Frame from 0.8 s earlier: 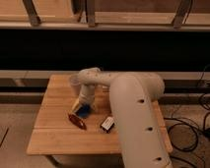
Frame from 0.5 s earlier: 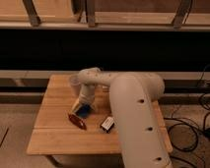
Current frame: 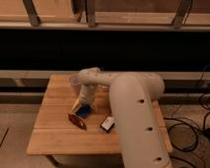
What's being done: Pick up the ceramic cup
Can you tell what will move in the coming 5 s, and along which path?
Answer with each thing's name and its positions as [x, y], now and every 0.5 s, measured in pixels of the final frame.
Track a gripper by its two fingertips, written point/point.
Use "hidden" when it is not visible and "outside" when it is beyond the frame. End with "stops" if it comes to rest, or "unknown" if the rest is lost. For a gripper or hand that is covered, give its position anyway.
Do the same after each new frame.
robot's right gripper: [75, 113]/[94, 112] [75, 113]/[94, 112] [75, 113]/[94, 112] [75, 111]/[94, 110] [70, 106]/[91, 103] [70, 101]/[93, 97] [74, 88]/[95, 82] [74, 79]/[94, 71] [73, 78]/[93, 71] [73, 77]/[90, 69] [74, 80]/[91, 74]

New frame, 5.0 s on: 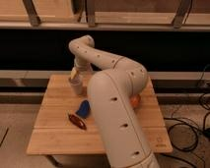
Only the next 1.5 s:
white cup: [76, 84] [76, 84] [74, 85] [70, 72]
robot's right gripper: [74, 80]/[91, 74] [73, 84]/[87, 80] [78, 84]/[82, 83] [77, 72]/[78, 71]

